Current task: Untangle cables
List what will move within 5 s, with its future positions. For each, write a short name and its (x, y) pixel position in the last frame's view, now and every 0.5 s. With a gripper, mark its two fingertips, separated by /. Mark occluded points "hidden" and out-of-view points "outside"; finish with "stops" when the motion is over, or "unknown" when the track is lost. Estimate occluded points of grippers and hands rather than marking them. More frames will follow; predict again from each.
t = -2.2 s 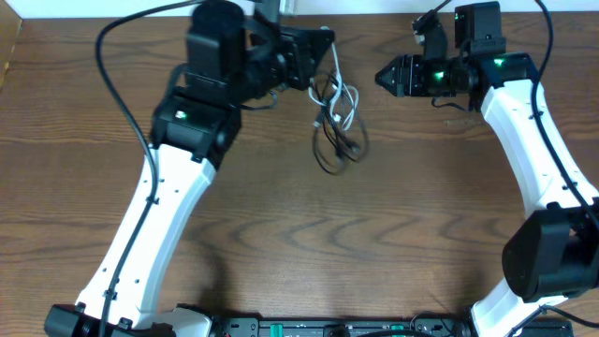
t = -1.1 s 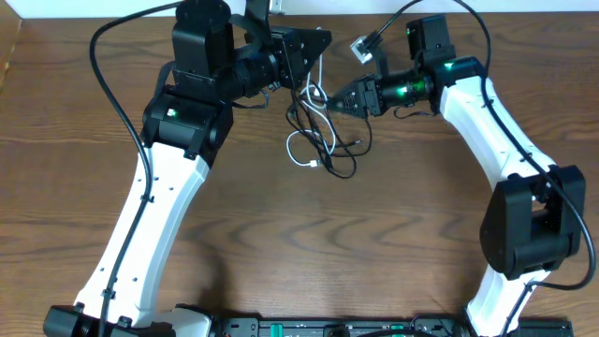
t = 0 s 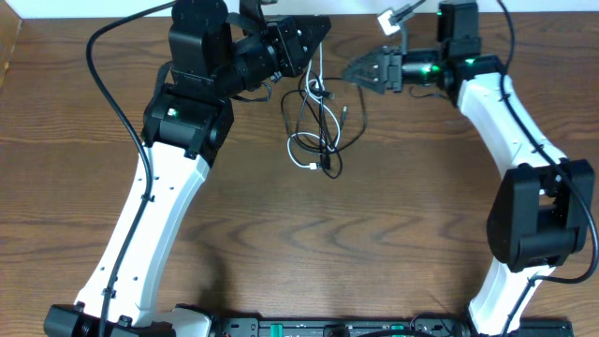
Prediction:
white cable: (315, 116) (310, 112) (303, 109) (301, 102) (296, 99) (293, 96) (302, 82) (314, 81) (354, 67) (387, 90) (375, 73)
long black cable: (322, 129) (313, 135) (294, 163) (294, 163) (294, 163) (294, 163) (291, 163) (288, 163) (354, 159) (367, 168) (364, 165)
short black cable: (323, 118) (305, 125) (298, 125) (298, 125) (298, 125) (297, 125) (294, 125) (290, 125) (343, 124) (361, 137) (363, 137)
robot's left gripper: (325, 20)/(326, 20) outside outside outside outside outside (234, 22)/(236, 21) (233, 42)/(235, 42) (247, 77)/(261, 72) (264, 83)/(278, 81) (264, 84)/(279, 82)
robot's right gripper: (340, 75)/(345, 69) (308, 85)/(318, 81) (323, 76)/(334, 75) (318, 95)/(331, 87) (292, 125)/(301, 103) (274, 116)/(274, 116) (282, 78)/(282, 78) (339, 37)/(339, 37) outside (391, 28)/(391, 28) outside

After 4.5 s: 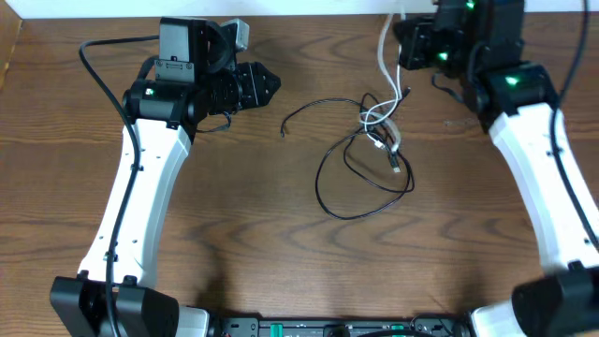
white cable: (387, 90) (375, 73) (379, 71) (395, 68) (392, 68) (389, 68) (416, 54) (431, 48) (440, 41) (435, 43) (436, 43)
long black cable: (367, 168) (364, 165) (360, 164) (366, 158) (365, 159) (363, 161) (363, 160) (367, 158) (374, 155) stops
robot's left gripper: (264, 83)/(278, 81) (264, 84)/(279, 82) (263, 84)/(278, 82) (263, 84)/(278, 82) (262, 83)/(277, 82) (262, 84)/(276, 83) (262, 85)/(276, 84) (261, 85)/(276, 84) (262, 84)/(276, 84) (340, 105)/(358, 109) (340, 115)/(363, 120)
robot's right gripper: (391, 28)/(391, 28) outside outside outside outside outside outside outside outside outside outside

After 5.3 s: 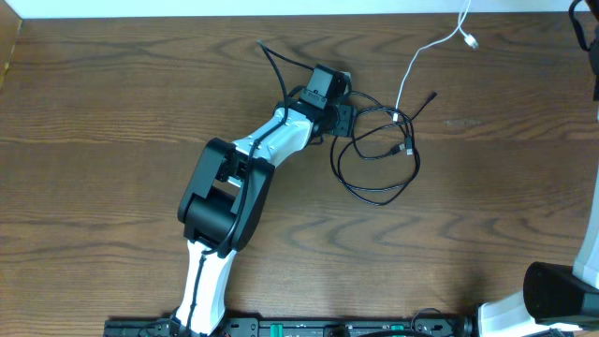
white cable: (436, 43) (443, 52) (449, 62) (449, 62) (449, 63) (450, 63) (449, 64) (447, 65) (454, 68) (484, 80) (510, 94)
long black cable: (375, 154) (379, 157) (383, 160) (383, 160) (383, 160) (383, 160) (383, 162) (382, 165) (369, 163) (334, 153) (303, 146)
short black cable: (369, 140) (371, 142) (373, 144) (373, 144) (373, 144) (373, 144) (373, 145) (371, 147) (369, 146) (364, 137) (355, 129)
robot's left gripper: (332, 115)/(355, 120) (346, 123)/(364, 129) (349, 132)/(351, 133) (330, 111)/(336, 114) (343, 109)/(364, 119) (345, 119)/(363, 130) (349, 124)/(366, 135) (357, 134)/(366, 140) (328, 138)/(329, 139) (261, 112)/(263, 112) (203, 108)/(205, 108)
robot's right gripper: outside outside (503, 4)/(503, 4) (507, 8)/(507, 8) (507, 13)/(507, 13) (510, 12)/(510, 12) (510, 12)/(510, 12) (511, 12)/(511, 12) (515, 11)/(515, 11) outside outside

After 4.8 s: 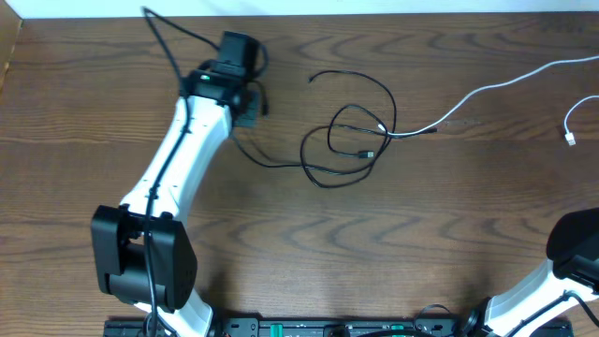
white cable: (510, 94) hidden hidden hidden (586, 64) (589, 82) (590, 87) hidden (590, 87) stops
long black cable: (309, 146) (293, 146) (293, 145) (296, 144) stops
short black cable: (359, 129) (348, 128) stops
robot's left gripper: (225, 108)/(226, 108) (208, 108)/(212, 108) (255, 109)/(267, 111) (281, 115)/(294, 119) (301, 122)/(314, 127) (302, 119)/(316, 125) (301, 119)/(318, 125) (289, 117)/(310, 119) (232, 122)/(258, 116) (187, 125)/(218, 115) (161, 133)/(193, 119)
robot's right gripper: outside outside outside outside outside outside outside (484, 37)/(513, 45) (380, 74)/(409, 72) (326, 124)/(351, 111) (315, 181)/(323, 162)

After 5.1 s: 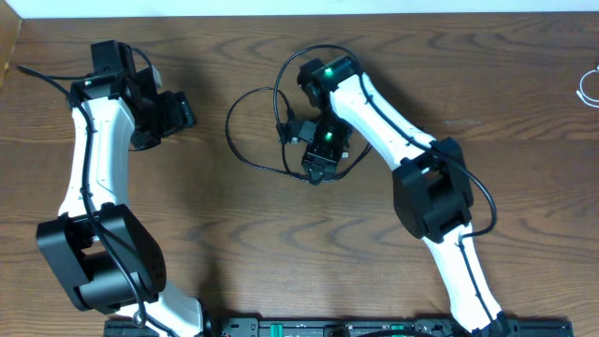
long black cable: (299, 142) (299, 142) (299, 132) (299, 122) (312, 112) (333, 103) (351, 96) (382, 92) (426, 86) (457, 81) (465, 90)
short black cable: (346, 127) (346, 127) (345, 126) (343, 124) (338, 121) (331, 117) (326, 114) (338, 111) (359, 105) (385, 131) (399, 151)
robot's left gripper: (162, 133)/(195, 119) (162, 134)/(195, 120) (163, 135)/(196, 121) (168, 137)/(200, 124) (205, 129)/(237, 122) (224, 125)/(257, 122) (251, 121)/(283, 119) (277, 120)/(308, 115) (295, 132)/(325, 128) (300, 137)/(329, 132) (330, 138)/(363, 137)
robot's right gripper: (314, 183)/(321, 165) (313, 184)/(316, 174) (312, 183)/(314, 178) (314, 172)/(314, 172) (326, 95)/(326, 95) (356, 77)/(356, 77) (374, 67)/(374, 67) (385, 57)/(385, 57) outside outside (510, 3)/(510, 3)

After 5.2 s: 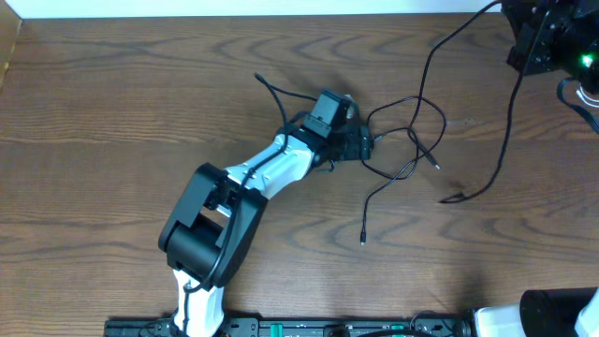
long black cable: (464, 97) (466, 91) (469, 95) (470, 95) (476, 85) (511, 75) (479, 62) (434, 42) (424, 46) (495, 118) (567, 193)
short black cable: (400, 152) (399, 151) (398, 150) (398, 150) (354, 154) (414, 143) (441, 136) (430, 131) (423, 127) stops
robot's left gripper: (344, 146)/(375, 145) (361, 156)/(380, 158) (355, 149)/(361, 150) (364, 157)/(367, 158) (299, 148)/(301, 148) (285, 147)/(287, 147) stops
robot's right gripper: (506, 3)/(506, 3) (508, 10)/(508, 10) (511, 10)/(511, 10) (514, 11)/(514, 11) outside outside outside outside outside outside outside

